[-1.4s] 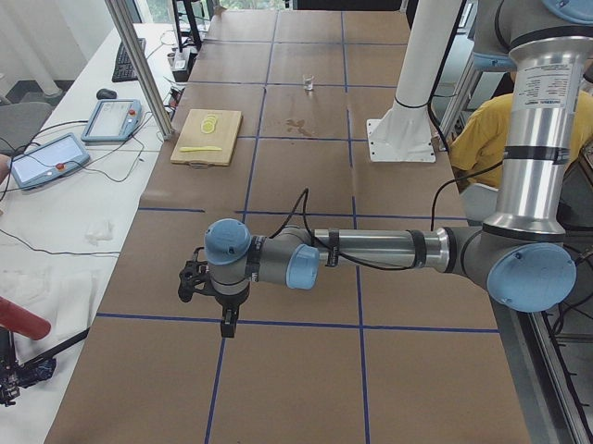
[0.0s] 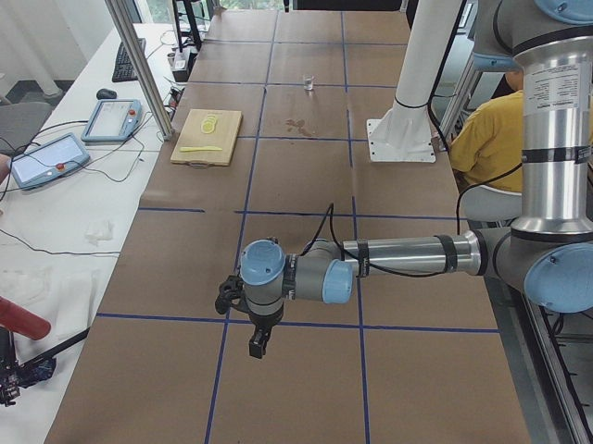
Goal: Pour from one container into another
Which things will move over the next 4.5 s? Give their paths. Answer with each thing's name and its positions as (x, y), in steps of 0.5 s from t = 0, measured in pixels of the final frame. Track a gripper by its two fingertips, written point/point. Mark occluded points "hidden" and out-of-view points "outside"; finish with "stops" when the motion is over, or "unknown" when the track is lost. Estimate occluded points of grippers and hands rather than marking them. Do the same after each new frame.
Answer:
robot's left gripper: (262, 351)/(274, 319) (271, 346)/(281, 313) (260, 333)/(271, 300) (260, 331)/(269, 298) (259, 331)/(267, 298) (257, 329)/(265, 296) stops

